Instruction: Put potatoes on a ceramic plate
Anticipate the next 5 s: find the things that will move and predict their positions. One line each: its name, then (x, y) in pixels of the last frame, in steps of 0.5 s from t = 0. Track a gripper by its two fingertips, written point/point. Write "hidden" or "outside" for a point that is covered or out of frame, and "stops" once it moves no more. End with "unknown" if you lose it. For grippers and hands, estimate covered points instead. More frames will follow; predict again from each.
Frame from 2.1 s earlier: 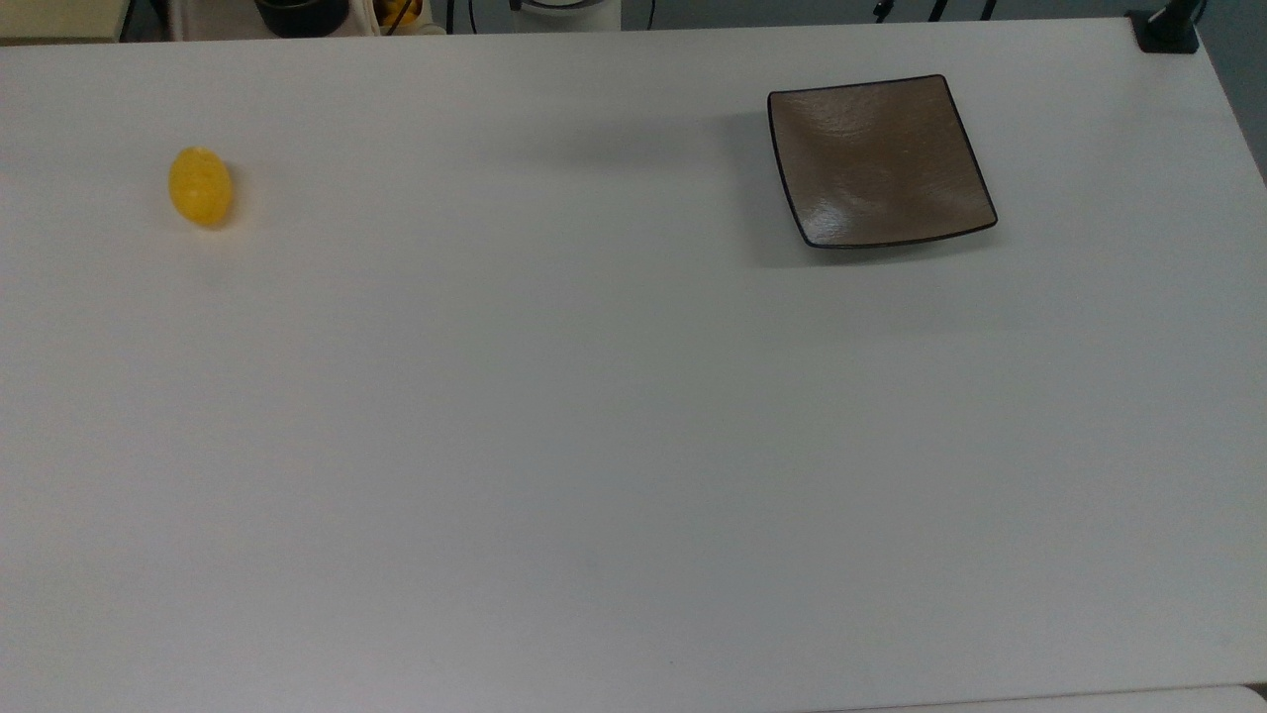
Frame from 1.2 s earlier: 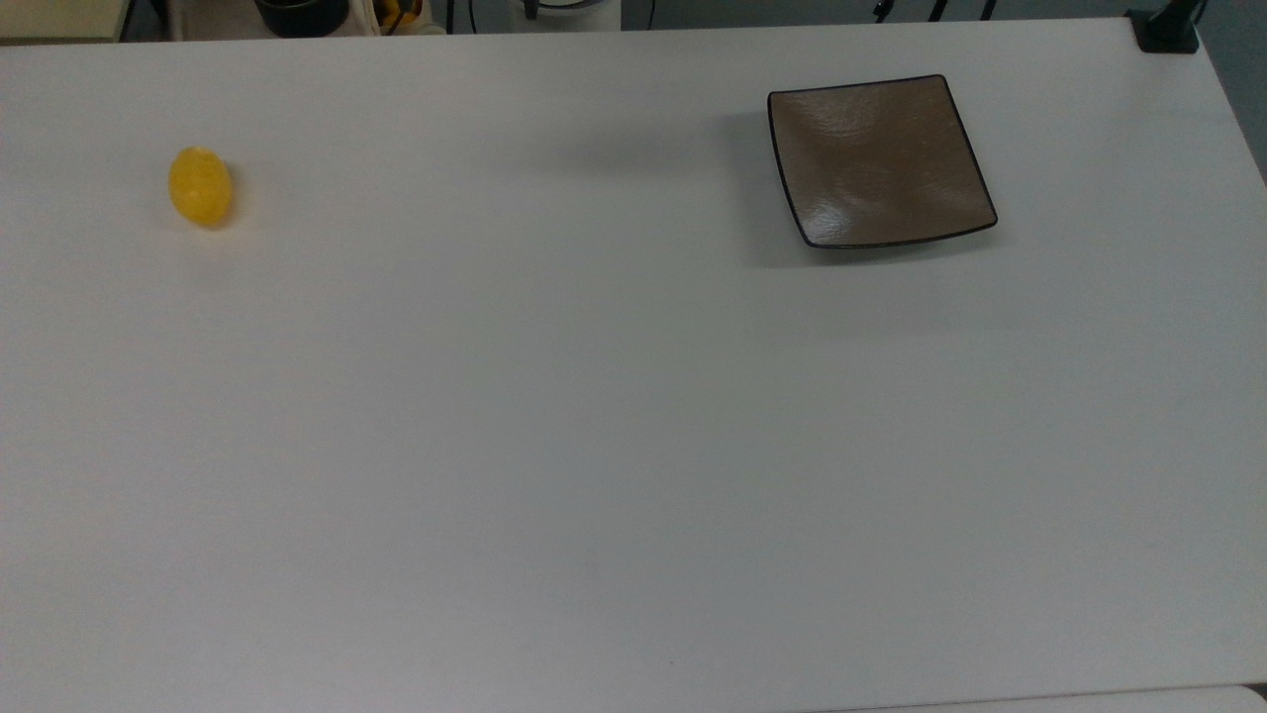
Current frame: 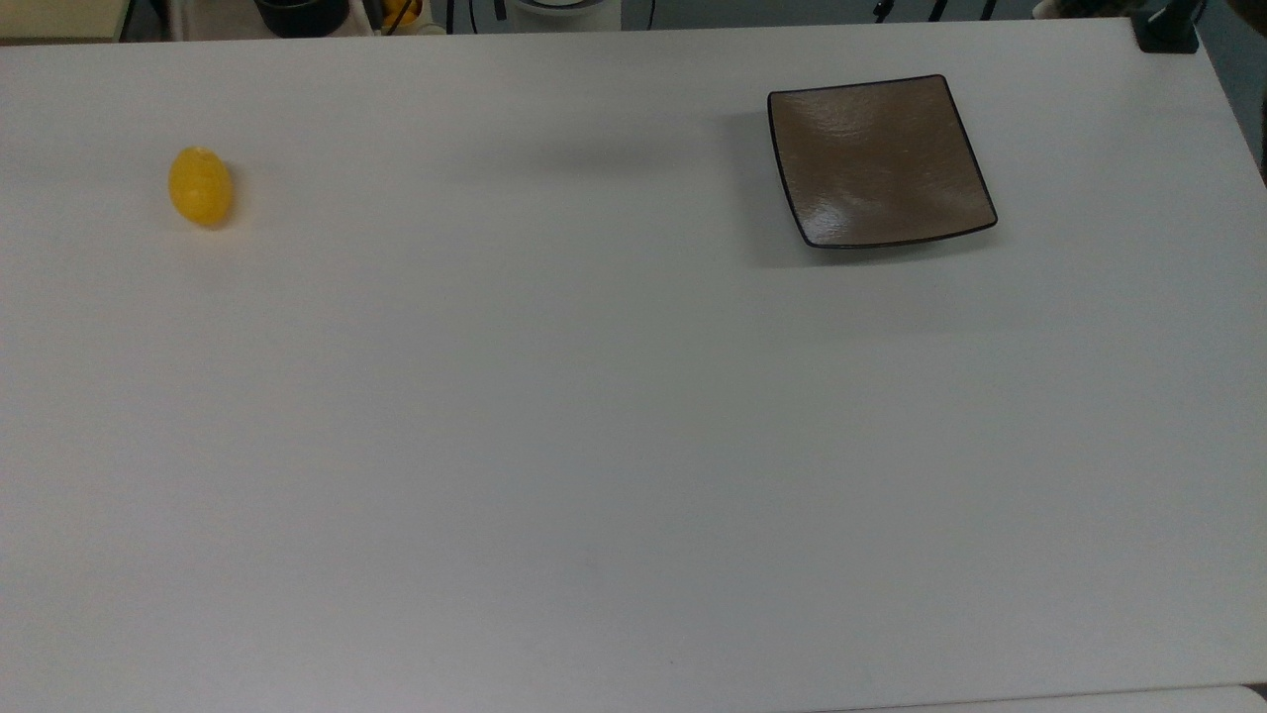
yellow potato: (200, 186) (200, 186) (200, 186) (200, 186) (200, 186) (200, 186) (200, 186) (200, 186) (181, 153) (199, 74) (303, 10)
black two-finger gripper: (378, 30)/(503, 20) (283, 35)/(411, 25) (149, 56)/(271, 47) (121, 119)/(229, 113) (133, 162)/(233, 157) (140, 186)/(234, 180) (154, 194)/(244, 189) (167, 196)/(237, 194) (151, 164)/(220, 160) (165, 91)/(243, 86) (269, 34)/(350, 24)

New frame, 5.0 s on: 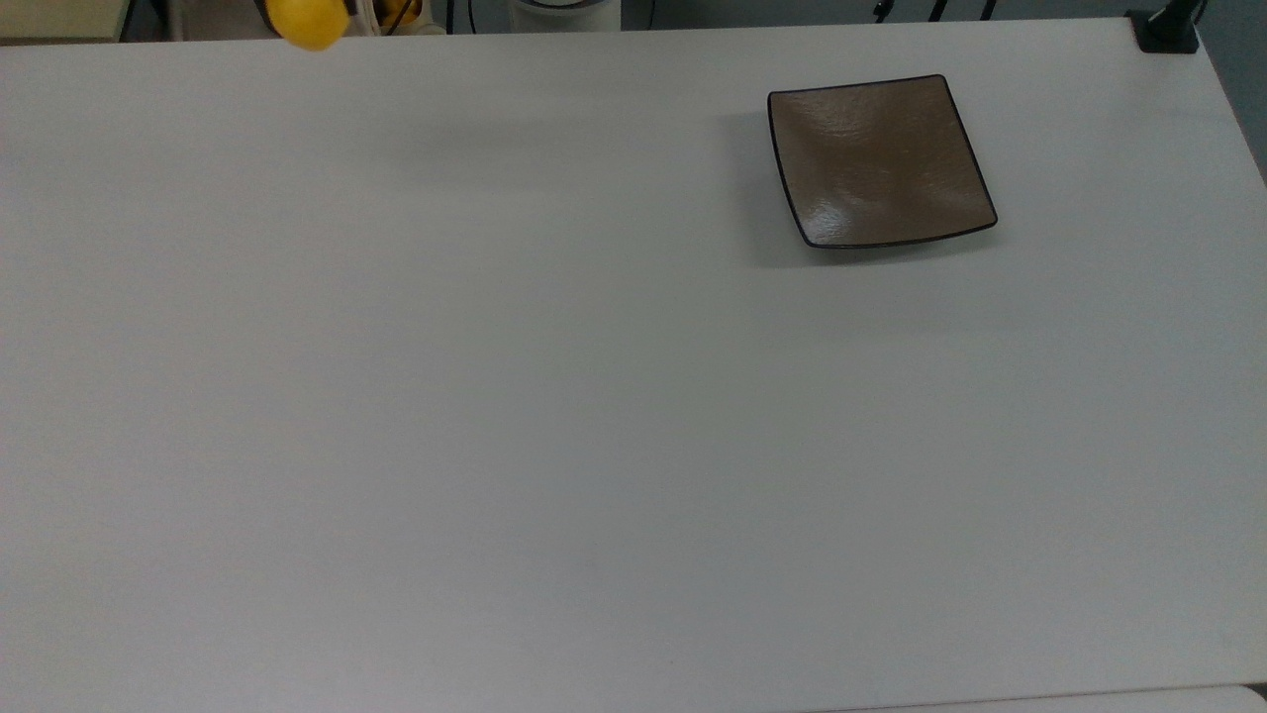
yellow potato: (307, 8) (522, 17) (735, 22) (812, 79) (843, 134) (856, 160) (879, 159) (886, 150) stops
black two-finger gripper: (273, 32)/(354, 22) (483, 33)/(566, 25) (694, 40)/(773, 26) (772, 92)/(843, 77) (806, 140)/(871, 132) (809, 161)/(879, 155) (762, 153)/(858, 154) (639, 111)/(750, 131) outside outside (424, 49)/(546, 38)

